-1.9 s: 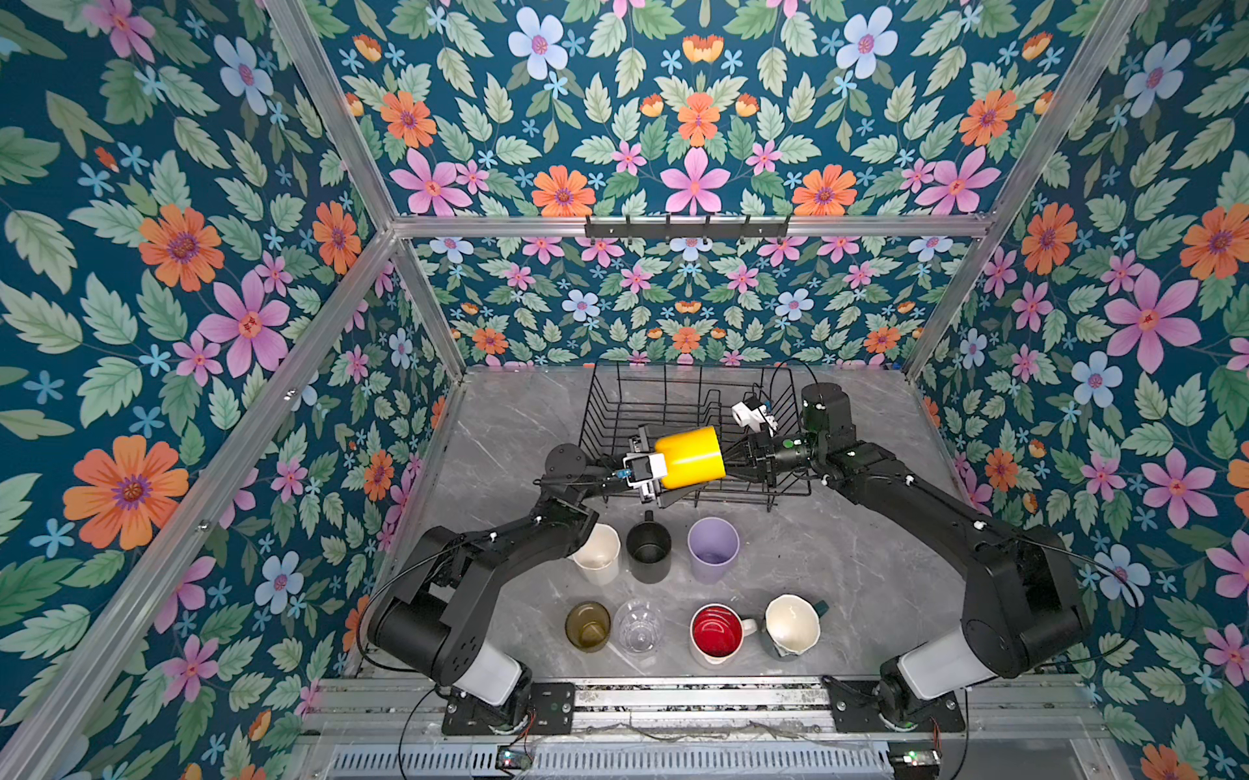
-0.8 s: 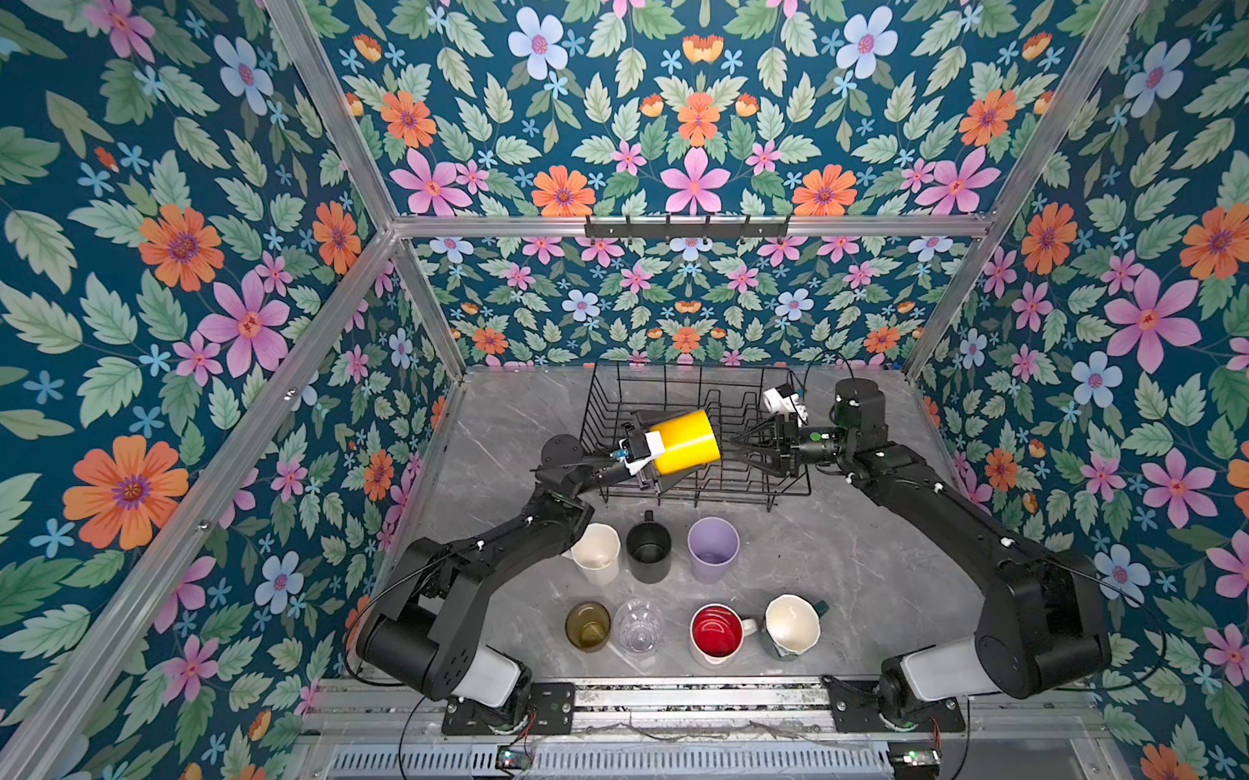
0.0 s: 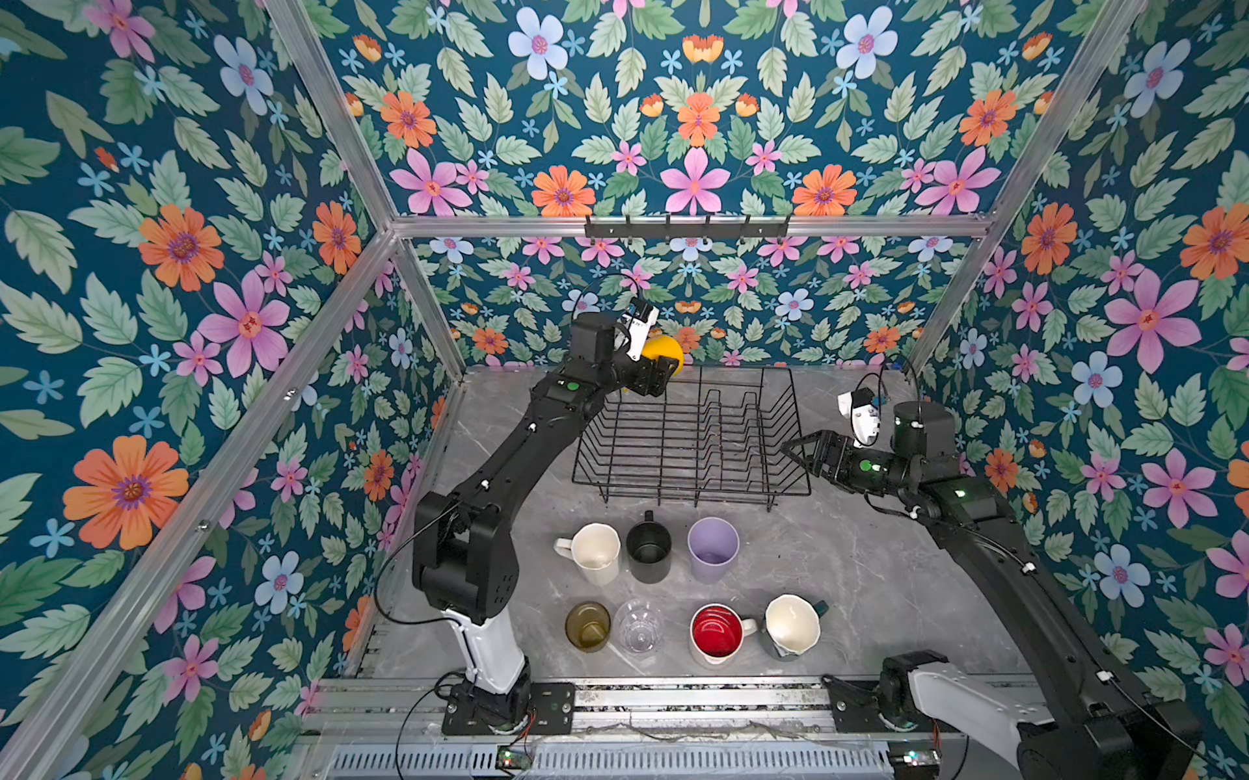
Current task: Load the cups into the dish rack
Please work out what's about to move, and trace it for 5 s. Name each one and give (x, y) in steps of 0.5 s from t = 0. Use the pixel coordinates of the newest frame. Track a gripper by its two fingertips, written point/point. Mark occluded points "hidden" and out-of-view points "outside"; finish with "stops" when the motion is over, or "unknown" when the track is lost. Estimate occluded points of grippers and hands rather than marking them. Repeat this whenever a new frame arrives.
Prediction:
yellow mug: (658, 359) (630, 386) (628, 403) (626, 419) stops
robot's left gripper: (646, 347)/(680, 364) (631, 374)/(666, 383) (623, 400)/(657, 409) (616, 413)/(650, 422) (616, 414)/(649, 424) (614, 410)/(653, 422) (615, 400)/(655, 411) (608, 370)/(653, 380) (594, 352)/(643, 361) (587, 359)/(637, 365) (584, 365)/(634, 372)
robot's right gripper: (783, 446)/(805, 459) (782, 460)/(807, 470) (778, 466)/(802, 476) (777, 466)/(801, 478) (777, 467)/(800, 479) (777, 467)/(800, 480) (779, 470)/(803, 483) (774, 496)/(803, 501) (797, 575)/(825, 576) (807, 624)/(834, 629) (804, 631)/(814, 634)

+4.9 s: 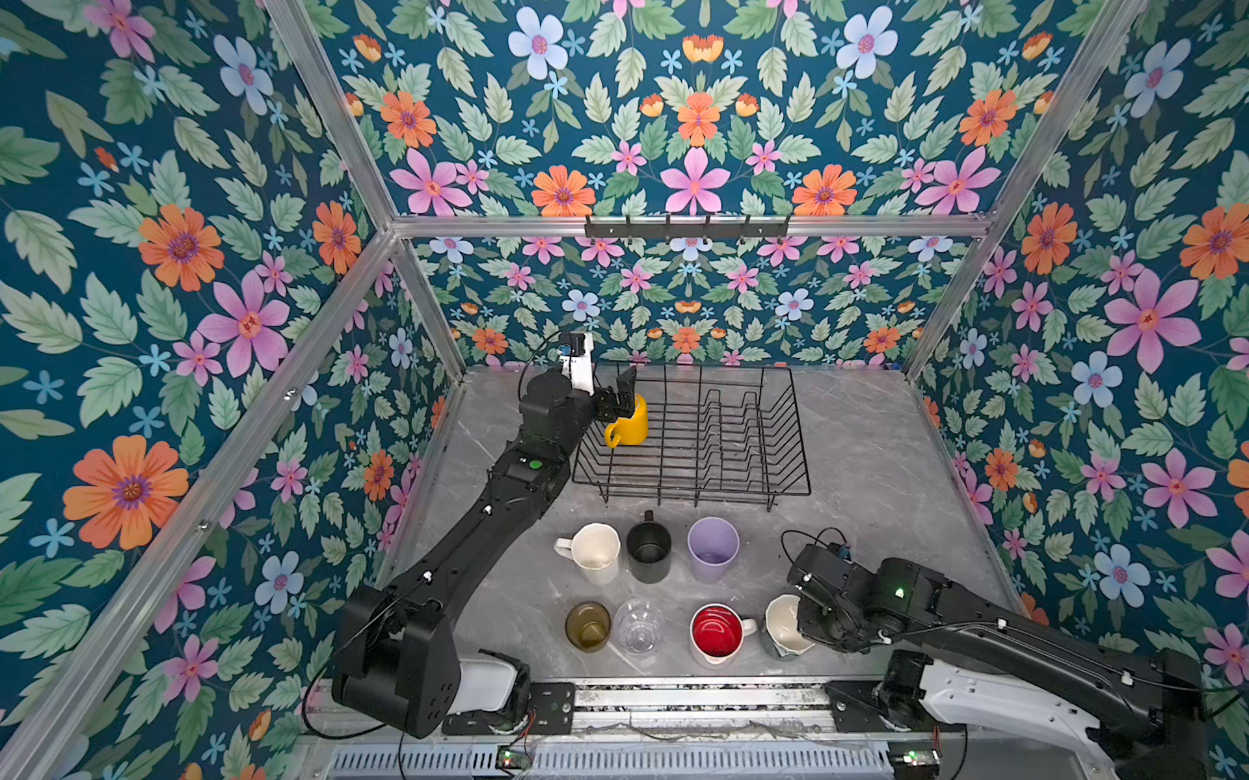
teal mug with cream interior: (792, 624) (801, 593) (803, 553) (771, 469) (741, 434) (715, 441) (692, 455) (675, 462) (663, 463) stops
robot's left gripper: (585, 364)/(634, 370) (585, 366)/(635, 373) (605, 371)/(651, 385) (632, 404)/(667, 437) (656, 421)/(679, 472) (662, 424)/(679, 482) (664, 426)/(679, 486) (667, 430)/(679, 491) (668, 434)/(678, 493) (669, 433)/(677, 483) (670, 431)/(678, 481)
robot's right gripper: (802, 630)/(815, 634) (819, 626)/(824, 627) (822, 565)/(826, 567) (787, 473)/(789, 476) (758, 442)/(759, 444) (732, 448)/(732, 450) (709, 462)/(710, 464) (690, 468)/(690, 469) (681, 469)/(681, 471) stops

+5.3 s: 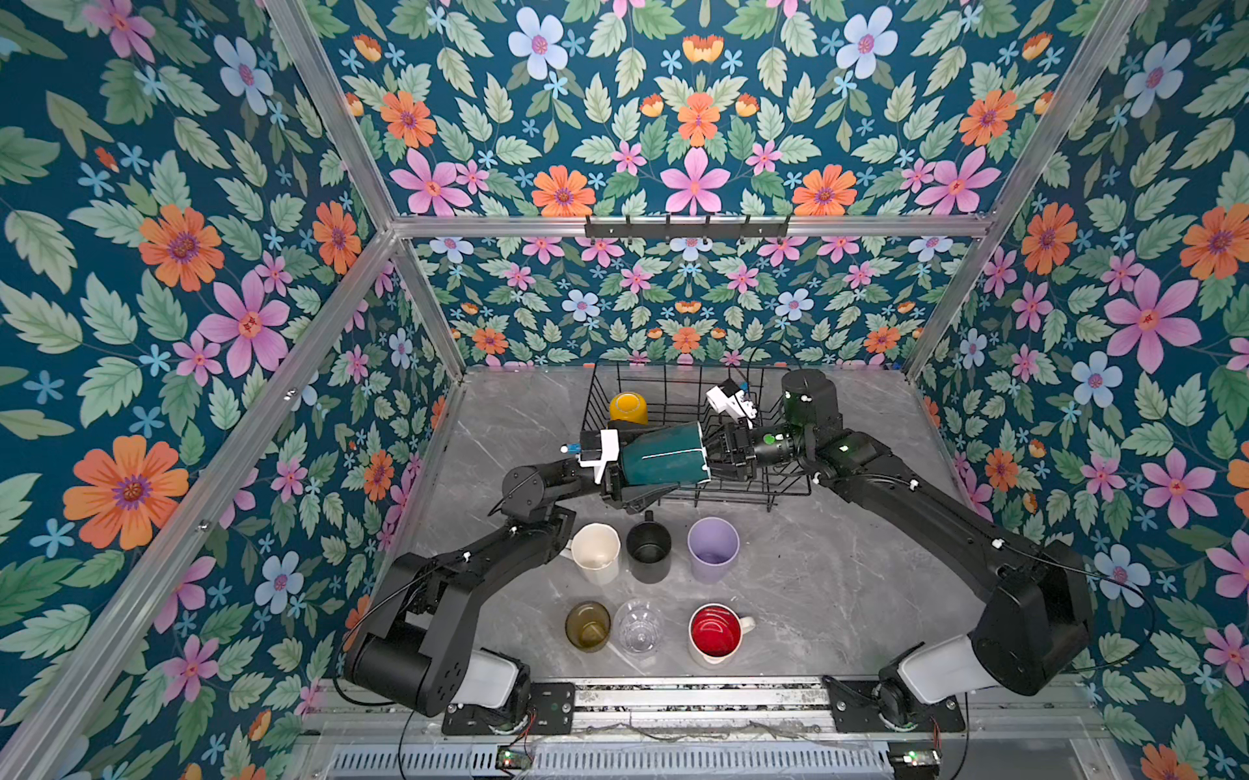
teal mug with cream interior: (665, 456) (662, 411) (666, 394) (670, 376) (671, 385) (671, 400) (671, 415) stops
robot's left gripper: (669, 430)/(677, 480) (659, 392)/(678, 430) (655, 363)/(683, 386) (655, 365)/(686, 378) (663, 383)/(696, 394) (664, 398)/(696, 410) (664, 411)/(695, 424) (663, 414)/(694, 427) (661, 413)/(694, 428) (659, 410)/(694, 426) (655, 392)/(694, 408)
robot's right gripper: (683, 456)/(686, 463) (756, 430)/(762, 446) (768, 435)/(785, 454) (776, 441)/(798, 459) (780, 450)/(803, 465) (780, 458)/(804, 472) stops

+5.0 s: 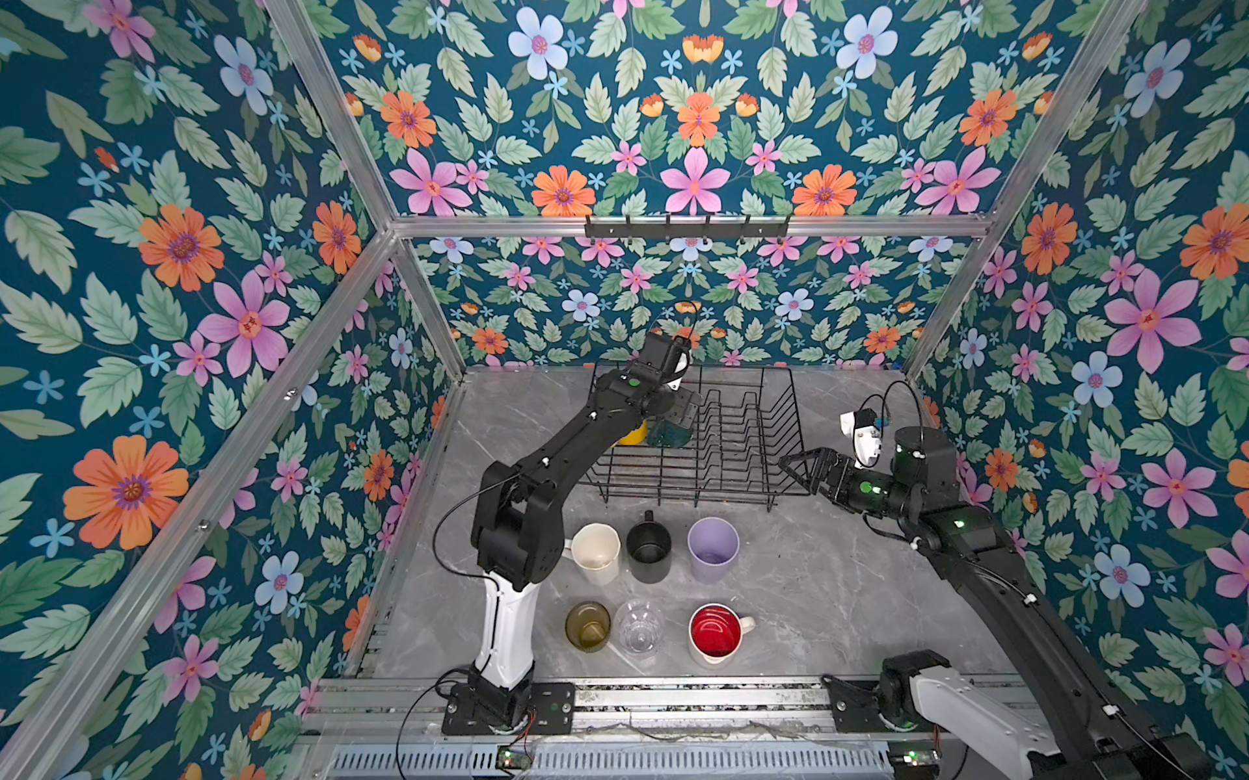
white mug: (593, 552) (593, 552) (593, 552) (593, 552) (593, 552) (594, 552) (597, 552) (600, 542) (597, 504) (621, 453) (683, 433)
robot's left gripper: (655, 392)/(694, 408) (602, 421)/(643, 434) (578, 498)/(613, 510) (576, 520)/(608, 530) (574, 524)/(605, 534) (574, 530)/(600, 538) (582, 539)/(592, 542) (587, 540)/(590, 541) (574, 503)/(577, 504) (615, 439)/(618, 439) (667, 426)/(669, 426)
robot's right gripper: (781, 461)/(806, 477) (782, 461)/(812, 474) (783, 461)/(813, 474) (785, 464)/(815, 477) (785, 465)/(816, 478) (786, 465)/(817, 478) (788, 465)/(819, 478) (788, 464)/(819, 477) (786, 464)/(817, 477) (780, 453)/(804, 460) (772, 445)/(783, 439)

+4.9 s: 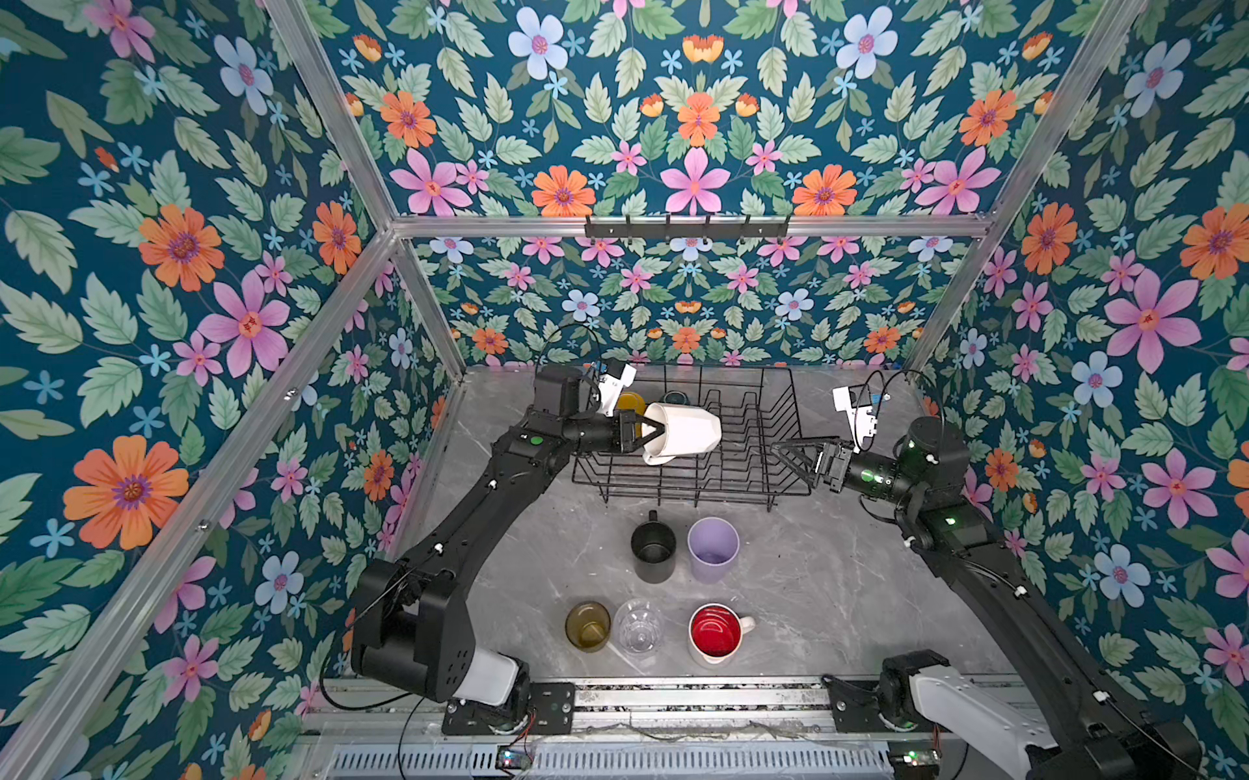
white mug: (679, 433) (712, 437) (716, 433) (713, 431) (724, 437) (724, 437) (724, 439) (724, 439) (722, 441) (725, 439) (732, 436)
robot's left gripper: (663, 428)/(665, 428) (694, 431)/(695, 431) (703, 430)/(704, 430) (703, 428)/(704, 428) (708, 431)/(709, 432) stops
robot's right gripper: (773, 446)/(786, 442) (760, 444)/(765, 429) (742, 446)/(748, 430) (734, 439)/(743, 426) (753, 449)/(768, 433) (760, 457)/(770, 439) (736, 449)/(742, 433) (719, 447)/(721, 434) (718, 451)/(718, 438) (717, 448)/(719, 436) (726, 444)/(730, 432)

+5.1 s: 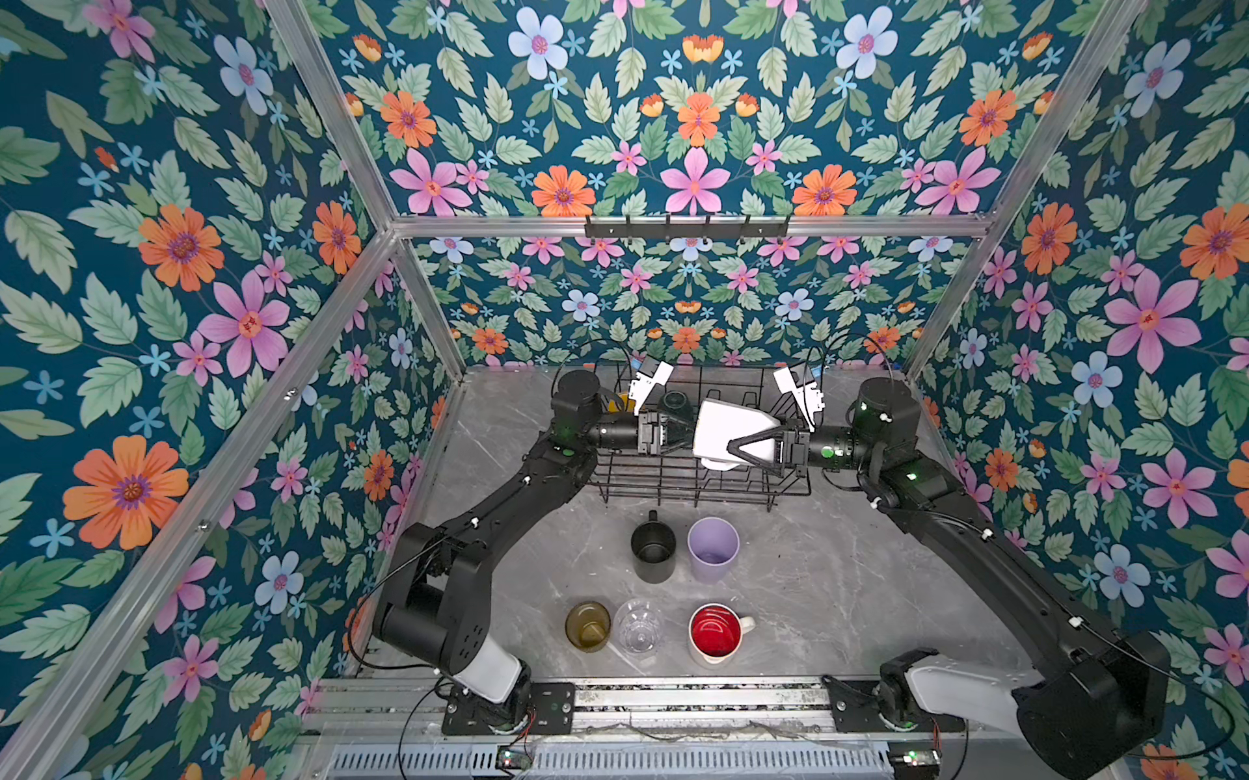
white mug: (734, 435) (770, 426) (791, 420) (791, 409) (778, 397) (767, 401) (758, 411) stops
robot's left gripper: (703, 430)/(706, 433) (660, 406)/(670, 409) (593, 400)/(626, 404) (550, 403)/(597, 404) (538, 407)/(590, 408) stops
robot's right gripper: (731, 443)/(736, 432) (768, 433)/(784, 427) (784, 423)/(818, 423) (779, 408)/(815, 406) (764, 400)/(799, 395) (754, 402)/(787, 395) (748, 414)/(780, 406) (744, 418)/(775, 409) (743, 419)/(775, 410) (744, 413)/(781, 404) (750, 429)/(787, 420)

